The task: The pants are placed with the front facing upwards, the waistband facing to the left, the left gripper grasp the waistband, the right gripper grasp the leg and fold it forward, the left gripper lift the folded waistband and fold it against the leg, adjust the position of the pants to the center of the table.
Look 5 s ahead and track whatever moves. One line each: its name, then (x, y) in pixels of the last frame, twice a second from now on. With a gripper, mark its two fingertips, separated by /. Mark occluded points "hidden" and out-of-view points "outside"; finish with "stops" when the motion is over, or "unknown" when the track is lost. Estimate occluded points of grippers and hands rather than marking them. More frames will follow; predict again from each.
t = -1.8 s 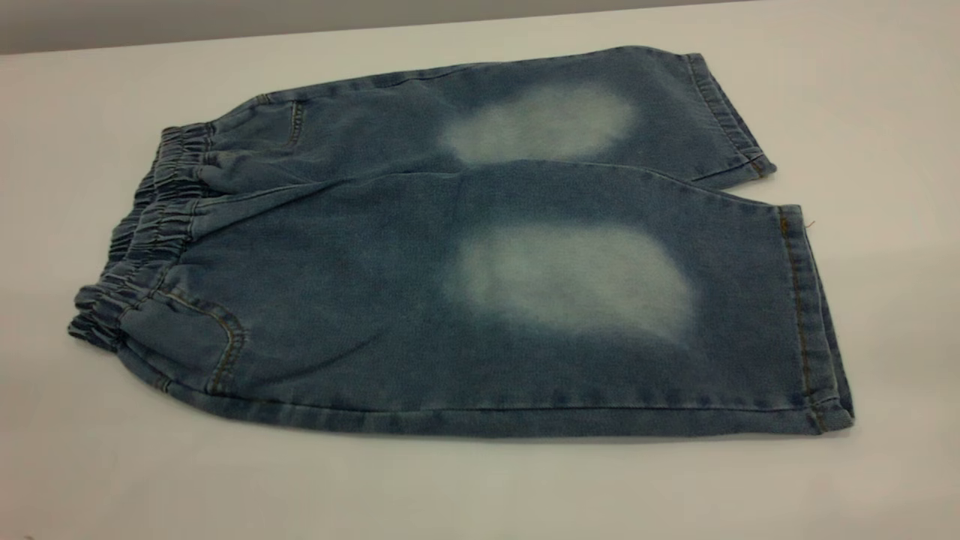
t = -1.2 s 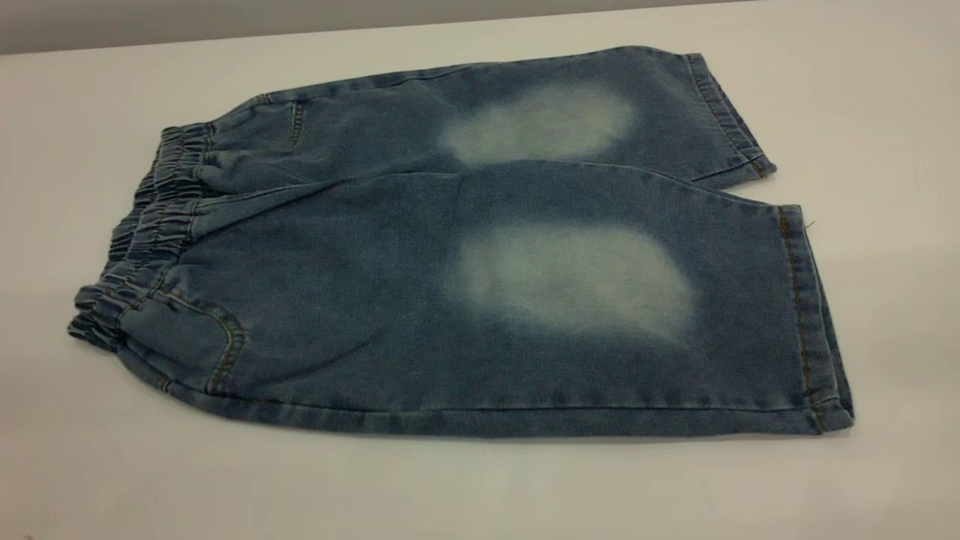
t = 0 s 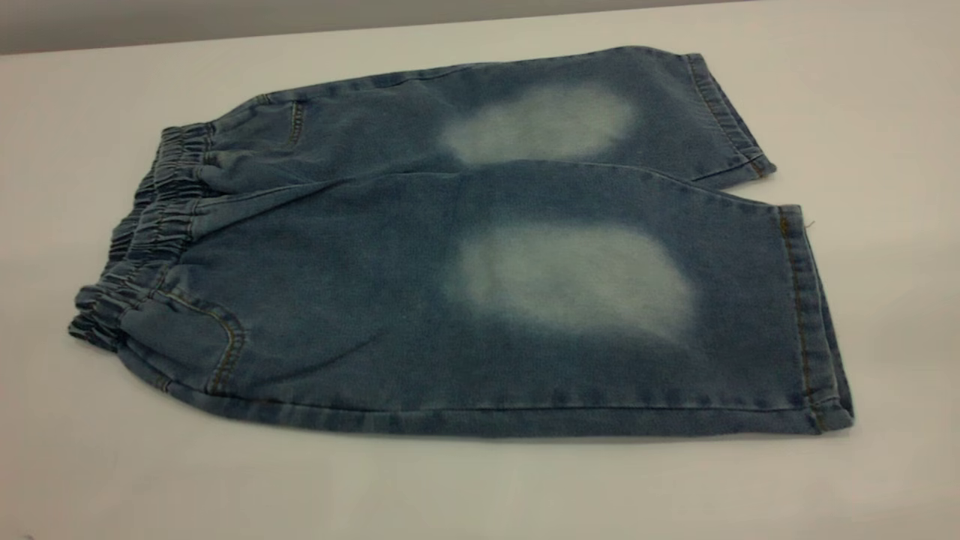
left gripper: outside outside outside outside outside (38, 255)/(0, 303) (79, 279)/(35, 325) (111, 300)/(60, 343) (117, 292)/(67, 334) (131, 297)/(85, 337) (125, 314)/(108, 334)

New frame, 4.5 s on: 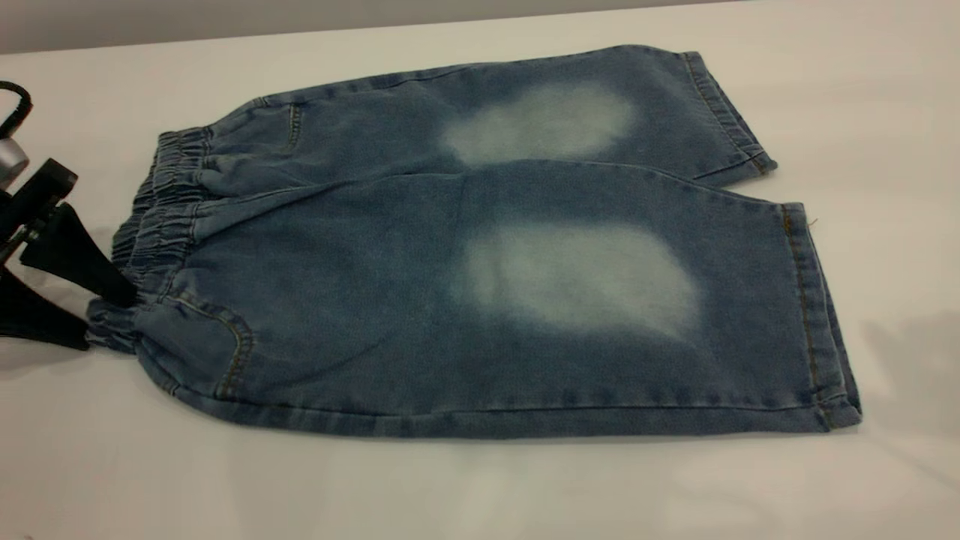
blue denim pants: (487, 252) (489, 252) (480, 252) (471, 252) (471, 252) (471, 252) (471, 252) (470, 251) (473, 253) (456, 219) (447, 205)
left gripper: (132, 297)/(86, 337) (124, 311)/(108, 332) (116, 257)/(98, 279) (108, 206)/(89, 228) (108, 206)/(89, 228) (108, 206)/(89, 228) (109, 206)/(90, 228) (110, 206)/(90, 228) (108, 204)/(90, 227) (80, 132)/(62, 154) (56, 105)/(40, 126)
right gripper: outside outside outside (881, 236)/(954, 282) (775, 355)/(854, 397) (765, 413)/(842, 452) (734, 413)/(808, 457) (722, 397)/(771, 428) (748, 397)/(774, 416) (762, 258)/(787, 279) (792, 180)/(816, 204)

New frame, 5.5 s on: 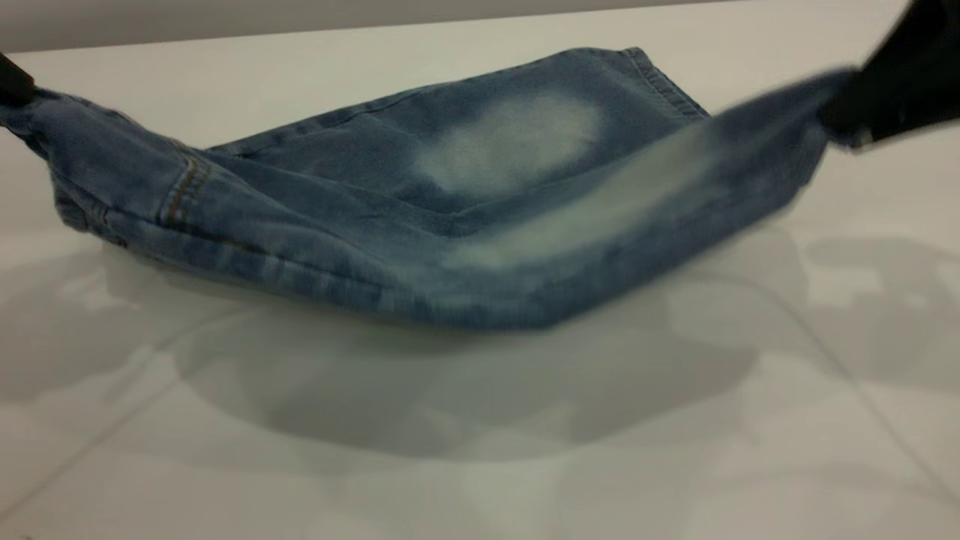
blue denim pants: (441, 195) (386, 155) (372, 132) (372, 141) (372, 147) (372, 141) (399, 147) (413, 150) stops
left gripper: (34, 87)/(19, 106) (16, 64)/(5, 82) (21, 85)/(7, 102) (35, 129)/(23, 150) (30, 143)/(17, 163) (26, 141)/(12, 161) (31, 109)/(4, 143) (46, 102)/(3, 145) outside (60, 219)/(31, 272) (78, 209)/(45, 269)
right gripper: (823, 117)/(845, 143) (757, 12)/(774, 29) outside (660, 13)/(675, 29) (649, 13)/(664, 29) (642, 1)/(657, 11) (639, 0)/(669, 15) (613, 0)/(651, 23) (593, 0)/(630, 32) (597, 0)/(633, 36) (599, 0)/(635, 38)

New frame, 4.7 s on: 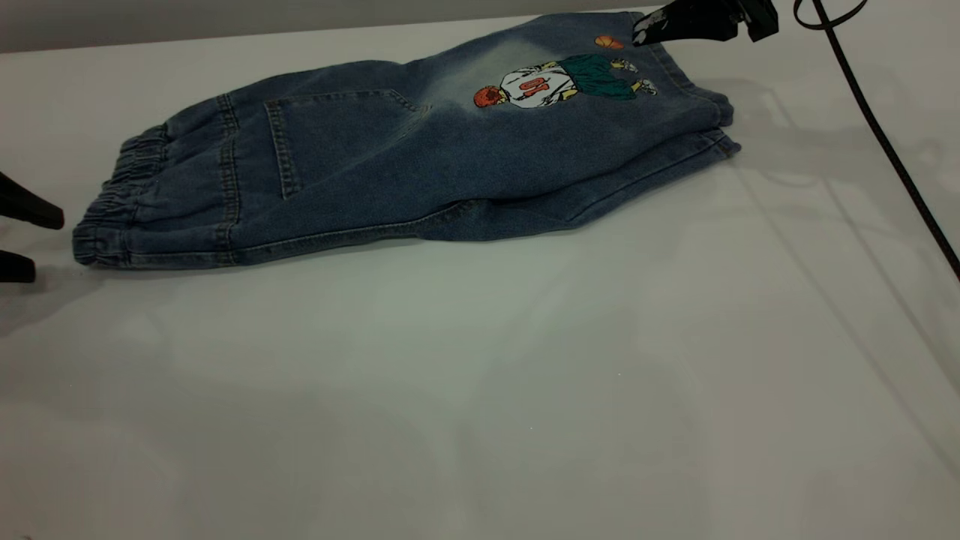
blue denim pants: (413, 150) (413, 150) (413, 150) (414, 150) (414, 150) (414, 150) (392, 156) (358, 168) (356, 171) (366, 171) (394, 167)
left gripper: (60, 219)/(31, 272) (91, 203)/(55, 267) (110, 216)/(80, 265) (128, 229)/(104, 262) (131, 215)/(108, 240) (116, 172)/(89, 196) (89, 117)/(65, 141) outside outside outside outside
right gripper: (598, 0)/(634, 37) (599, 0)/(635, 39) (583, 0)/(620, 40) (567, 0)/(605, 40) (514, 16)/(556, 60) (423, 50)/(469, 100) (323, 113)/(378, 160) (228, 175)/(289, 222) (262, 184)/(320, 228) (347, 173)/(398, 212) (368, 176)/(419, 211)

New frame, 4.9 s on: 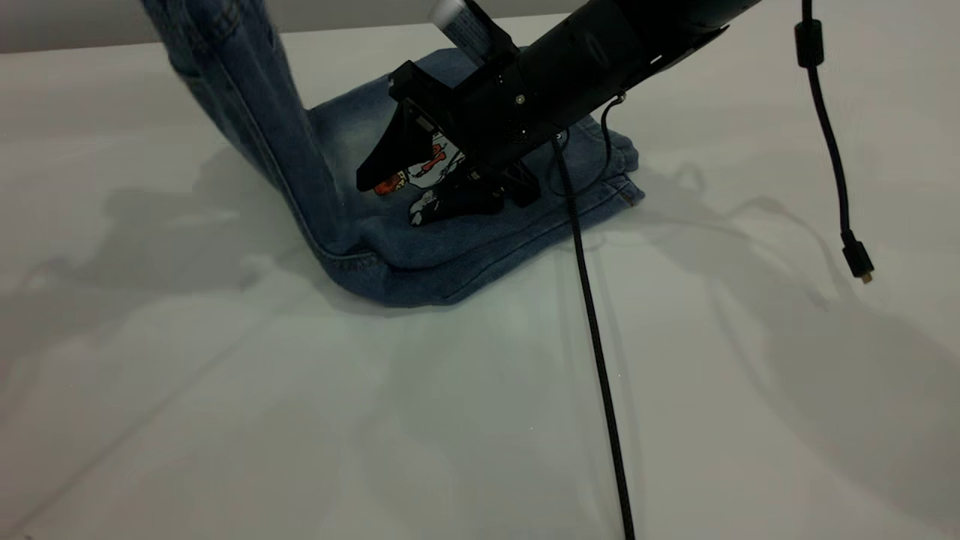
blue denim pants: (393, 168) (396, 165) (408, 165) (431, 164) (453, 164) (459, 168) stops
right gripper: (362, 181)/(413, 216) (392, 87)/(445, 124) outside outside outside outside outside outside (318, 81)/(394, 81) (402, 134)/(469, 121) (456, 180)/(512, 152)

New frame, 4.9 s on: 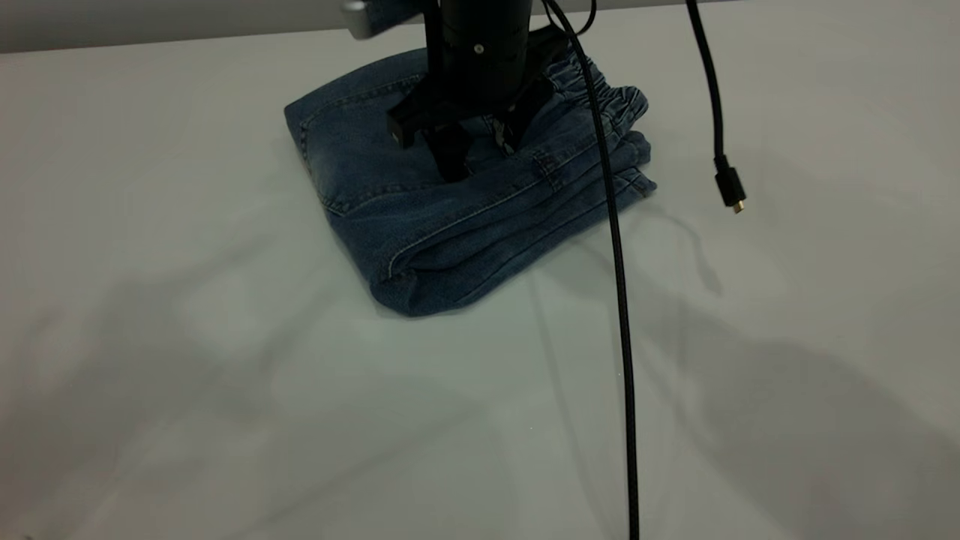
blue denim pants: (461, 171) (471, 178) (427, 198) (484, 208) (496, 207) stops
right gripper: (454, 177)/(509, 149) (466, 197)/(527, 170) (389, 208)/(468, 210) (453, 220)/(533, 212) outside outside outside outside outside outside outside

